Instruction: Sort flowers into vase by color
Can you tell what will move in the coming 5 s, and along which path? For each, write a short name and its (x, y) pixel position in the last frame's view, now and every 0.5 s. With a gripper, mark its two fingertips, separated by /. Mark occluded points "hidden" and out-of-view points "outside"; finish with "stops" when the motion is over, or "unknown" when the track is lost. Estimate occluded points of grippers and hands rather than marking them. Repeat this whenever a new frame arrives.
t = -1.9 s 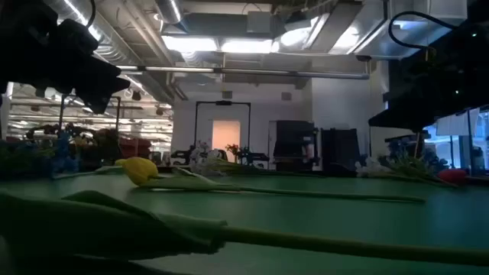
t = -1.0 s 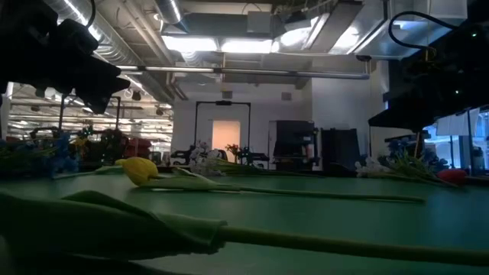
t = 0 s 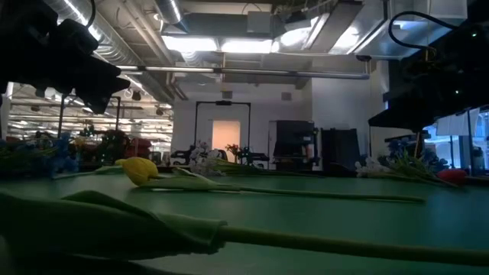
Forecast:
red tulip: (461, 177) (461, 177) (461, 177) (461, 177) (461, 177) (461, 177) (461, 177) (457, 177) (448, 176) hidden hidden
blue flower sprig: (416, 160) (416, 160) (416, 160) (416, 160) (416, 160) (416, 160) (416, 160) (423, 160) (438, 160) (445, 160) (449, 160)
robot's right gripper: (369, 121)/(369, 121) (369, 121)/(369, 121) (369, 121)/(369, 121) (368, 117)/(369, 118) (369, 104)/(370, 105) (356, 100)/(357, 102) (430, 135)/(433, 135) (466, 185)/(481, 177) (470, 190)/(473, 188) (410, 133)/(411, 133) outside

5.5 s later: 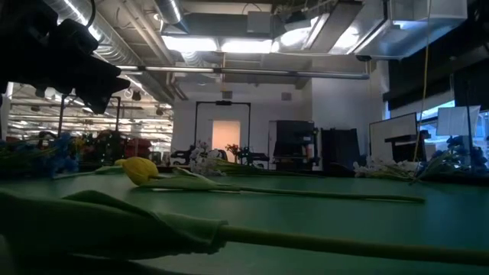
robot's right gripper: outside outside outside outside outside outside outside outside outside/(304, 21) (349, 57)/(300, 91) (484, 251)/(393, 219)

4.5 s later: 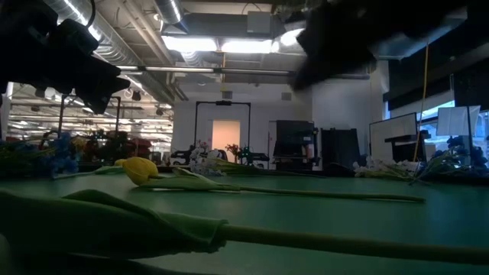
red tulip: (176, 231) (176, 230) (176, 221) (263, 195) (284, 189) (290, 190) hidden hidden hidden hidden hidden
robot's right gripper: (349, 57)/(300, 91) (484, 251)/(393, 219) (487, 260)/(483, 258) outside/(487, 190) (319, 116)/(303, 126) (325, 208)/(315, 201) (315, 34)/(314, 35) outside stops

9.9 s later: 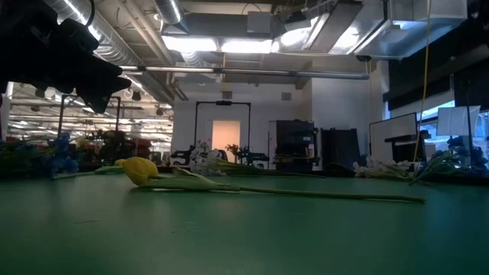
blue flower sprig: (454, 160) (454, 160) (454, 160) (454, 160) (454, 160) (456, 161) (464, 165) (442, 157) (413, 145) (384, 134) (374, 121)
white flower sprig: (387, 169) (387, 169) (387, 169) (387, 169) (387, 169) (392, 169) (405, 171) (387, 171) (362, 170) (336, 170) (337, 170)
yellow tulip: (225, 184) (225, 184) (225, 184) (225, 184) (225, 184) (225, 184) (225, 184) (231, 186) (238, 189) (244, 192) (248, 194)
robot's right gripper: outside (336, 31)/(341, 37) (285, 108)/(287, 109) (332, 151)/(343, 148) (399, 172)/(413, 166) (412, 173)/(427, 167) (437, 170)/(456, 163) (431, 171)/(436, 168) (362, 150)/(363, 150) (419, 137)/(406, 135) (411, 155)/(396, 148)

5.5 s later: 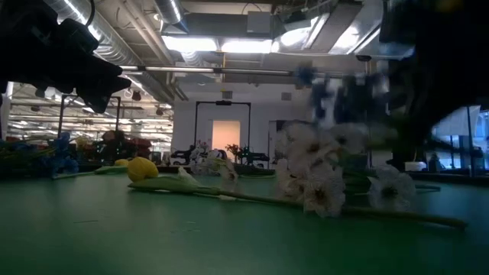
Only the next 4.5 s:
robot's right gripper: (406, 128)/(404, 128) outside outside outside outside outside outside outside outside outside

